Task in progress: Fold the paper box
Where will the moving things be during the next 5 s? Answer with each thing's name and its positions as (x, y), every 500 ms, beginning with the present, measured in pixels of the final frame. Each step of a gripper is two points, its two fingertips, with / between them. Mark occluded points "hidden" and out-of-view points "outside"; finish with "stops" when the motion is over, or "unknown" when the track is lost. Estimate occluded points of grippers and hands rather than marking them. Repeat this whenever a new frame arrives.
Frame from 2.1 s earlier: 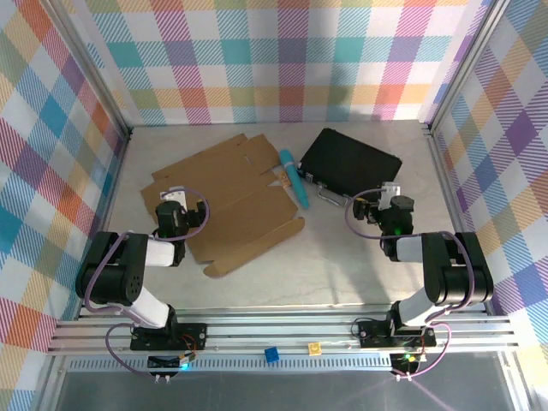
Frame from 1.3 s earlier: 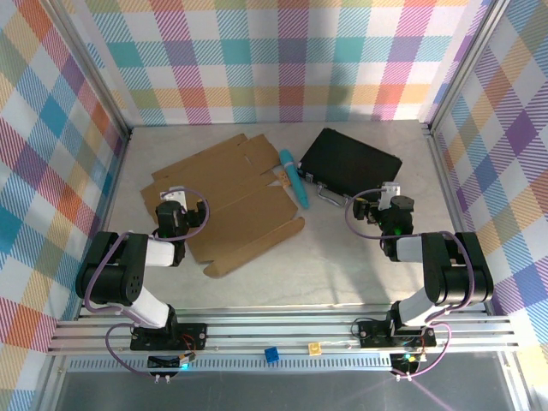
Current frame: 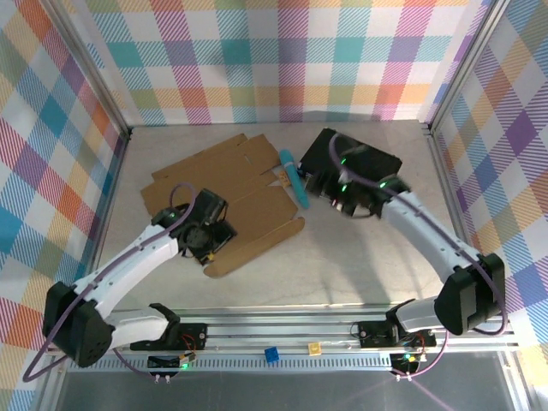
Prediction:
brown cardboard box blank: (224, 202) (224, 202) (224, 202) (224, 202) (224, 201) (220, 198) (215, 194) (226, 173) (241, 147) (295, 114) (320, 109)
robot's left gripper: (211, 252)/(229, 236) (199, 274)/(207, 259) (199, 243)/(211, 231) (204, 237)/(217, 228) (204, 237)/(217, 230) (204, 237)/(217, 229) (205, 235)/(218, 228) (202, 222)/(216, 214) (181, 178)/(195, 161) (239, 149)/(267, 152) (294, 129)/(324, 155)
robot's right gripper: (312, 187)/(333, 201) (292, 237)/(307, 253) (282, 232)/(293, 247) (278, 225)/(288, 238) (279, 226)/(290, 239) (276, 219)/(284, 230) (269, 212)/(275, 220) (262, 205)/(262, 205) (262, 147)/(262, 147) (306, 105)/(306, 105) (318, 108)/(318, 108)

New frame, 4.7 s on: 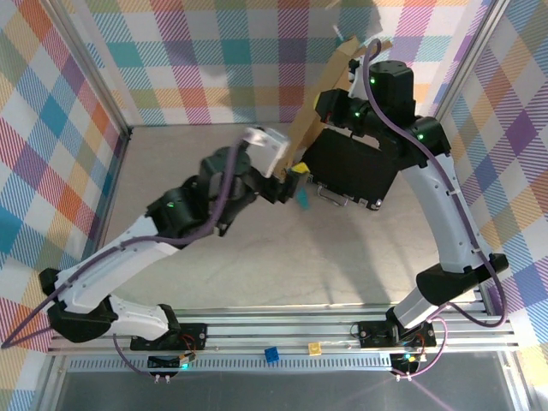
brown cardboard box blank: (319, 107) (320, 110) (322, 114) (323, 119) (313, 109) (300, 95) (287, 81) (269, 86) (254, 90) (243, 93) (231, 96)
robot's left gripper: (267, 143)/(300, 164) (294, 121)/(322, 146) (253, 116)/(291, 143) (290, 137)/(318, 166) (295, 128)/(306, 137) (283, 119)/(284, 119) (251, 94)/(252, 94) (226, 96)/(227, 96) (201, 103)/(202, 104) (200, 105)/(201, 105) (190, 105)/(191, 105)
robot's right gripper: (317, 102)/(317, 102) (322, 105)/(322, 105) (327, 110)/(327, 110) (329, 112)/(329, 112) (324, 110)/(324, 110) (328, 80)/(344, 94) (364, 97)/(375, 115) (340, 118)/(343, 128) (322, 102)/(319, 109) (290, 107)/(286, 115) (283, 104)/(278, 113)

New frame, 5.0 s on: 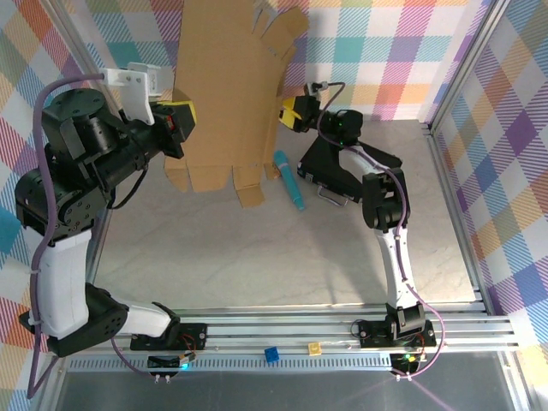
brown cardboard box blank: (231, 96) (218, 96) (217, 99) (230, 115) (259, 146) (272, 180) (252, 194) (244, 204) (238, 191) stops
robot's left gripper: (189, 105)/(191, 105) (180, 99)/(181, 99) (178, 101)/(179, 101) (144, 136)/(176, 127) (130, 156)/(159, 144) (189, 124)/(207, 119) (197, 134)/(215, 122) (195, 140)/(200, 113) (193, 133)/(191, 105) (207, 126)/(205, 108) (218, 127)/(217, 115)
robot's right gripper: (284, 104)/(278, 113) (273, 99)/(267, 107) (262, 113)/(261, 115) (281, 110)/(281, 110) (309, 130)/(309, 130) (316, 156)/(316, 156) (300, 162)/(300, 161) (271, 161)/(271, 161) (262, 138)/(262, 138) (258, 136)/(258, 136) (257, 136)/(257, 136)

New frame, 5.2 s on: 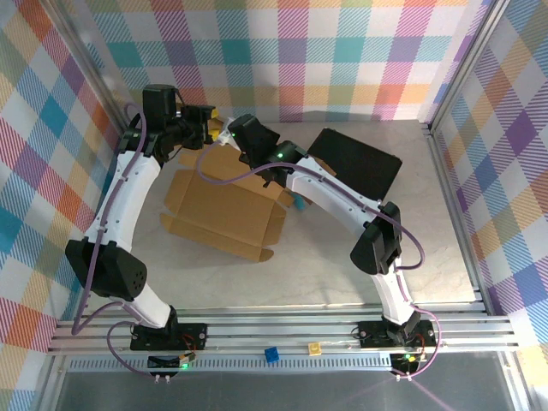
brown cardboard box blank: (237, 188) (242, 191) (251, 202) (251, 205) (252, 206) (254, 208) (258, 207) (270, 212) stops
robot's left gripper: (218, 130)/(218, 115) (218, 132)/(219, 122) (209, 147)/(209, 146) (208, 152)/(208, 151) (209, 154)/(209, 154) (209, 155)/(209, 154) (209, 167)/(210, 147) (194, 164)/(199, 148) (206, 168)/(212, 154) (220, 171)/(226, 158) (223, 165)/(223, 165)
robot's right gripper: (256, 136)/(256, 136) (254, 136)/(254, 136) (252, 144)/(276, 129) (249, 152)/(262, 174) (252, 147)/(254, 164) (248, 151)/(249, 161) (250, 154)/(250, 155) (263, 159)/(263, 159) stops

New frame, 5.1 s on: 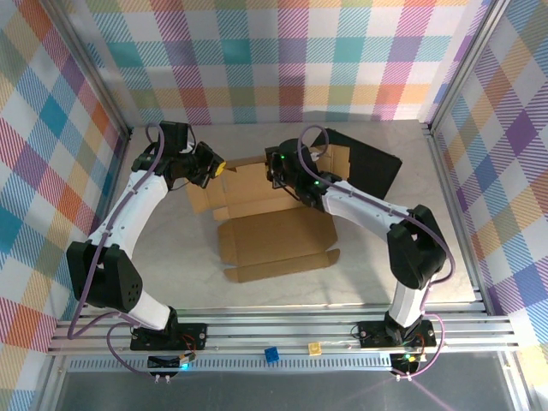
brown cardboard box blank: (273, 213) (269, 214) (271, 213) (275, 207) (277, 200) (279, 195) (281, 189) (281, 192) (278, 199) (272, 209) (262, 217)
robot's left gripper: (223, 166)/(223, 165) (223, 165)/(223, 165) (218, 171)/(224, 160) (196, 224)/(203, 219) (210, 210)/(216, 207) (216, 204)/(224, 202) (231, 191)/(237, 190) (240, 193)/(247, 191) (244, 196)/(251, 194) (211, 181)/(222, 176) (142, 181)/(152, 172)
robot's right gripper: (268, 153)/(268, 162) (279, 152)/(279, 162) (279, 159)/(279, 160) (286, 149)/(286, 149) (292, 143)/(292, 143) (296, 140)/(296, 140) (297, 140)/(297, 140) (296, 141)/(296, 141) (296, 144)/(296, 144) (289, 152)/(289, 152) (268, 163)/(268, 163)

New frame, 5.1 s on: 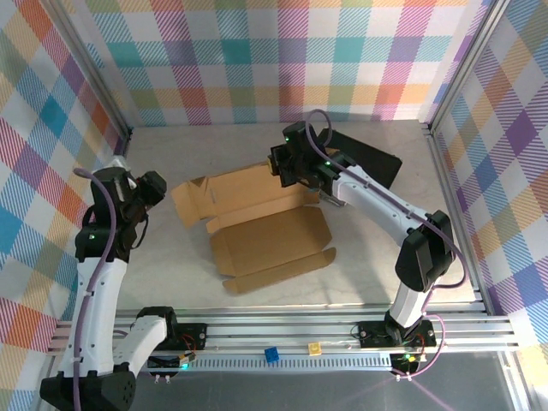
brown cardboard box blank: (260, 219) (273, 219) (276, 221) (270, 226) (263, 232) (258, 223) (258, 217) (260, 218) (262, 219) (262, 223) (261, 228)
robot's left gripper: (148, 186)/(157, 178) (175, 209)/(190, 205) (197, 207)/(209, 206) (180, 208)/(181, 208) (170, 209)/(183, 203) (165, 205)/(181, 193) (152, 198)/(166, 183) (160, 211)/(168, 205) (173, 230)/(180, 225) (167, 226)/(175, 221) (171, 219)/(180, 213)
robot's right gripper: (271, 162)/(271, 162) (282, 162)/(282, 162) (281, 163)/(281, 163) (259, 172)/(259, 172) (255, 175)/(255, 175) (266, 173)/(266, 173) (257, 170)/(257, 170) (260, 170)/(260, 170) (259, 173)/(259, 173) (256, 181)/(256, 181) (275, 187)/(275, 187)

